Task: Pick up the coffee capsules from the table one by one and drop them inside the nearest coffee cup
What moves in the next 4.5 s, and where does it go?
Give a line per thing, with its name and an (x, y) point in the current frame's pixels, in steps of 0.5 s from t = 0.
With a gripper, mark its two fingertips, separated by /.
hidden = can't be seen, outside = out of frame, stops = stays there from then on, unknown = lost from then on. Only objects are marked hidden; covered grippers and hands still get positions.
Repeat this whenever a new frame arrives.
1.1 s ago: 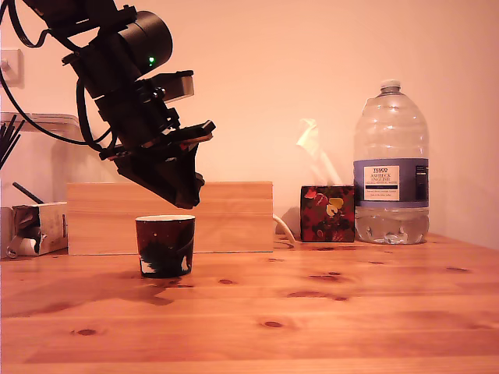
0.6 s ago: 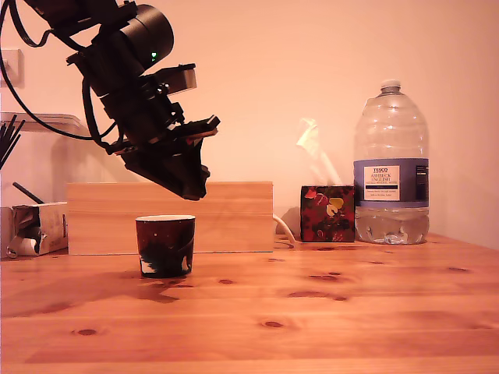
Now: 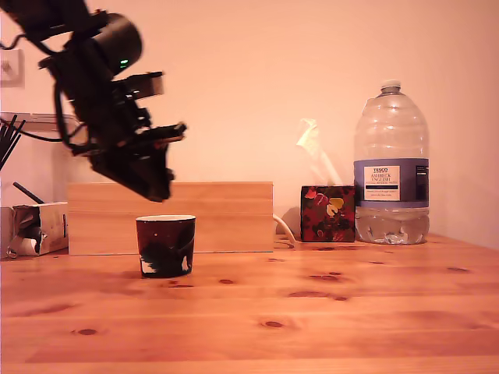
dark coffee capsule: (163, 178) (164, 177) (164, 160) (163, 176) (163, 185) hidden hidden hidden hidden hidden
black robot gripper: (159, 201)/(168, 196) (161, 200)/(169, 195) (161, 181)/(169, 177) (159, 198)/(166, 193) (157, 208)/(165, 203) (161, 185)/(168, 181) (167, 153)/(171, 150) (166, 123)/(169, 120) (106, 112)/(109, 110) (53, 103)/(56, 100)

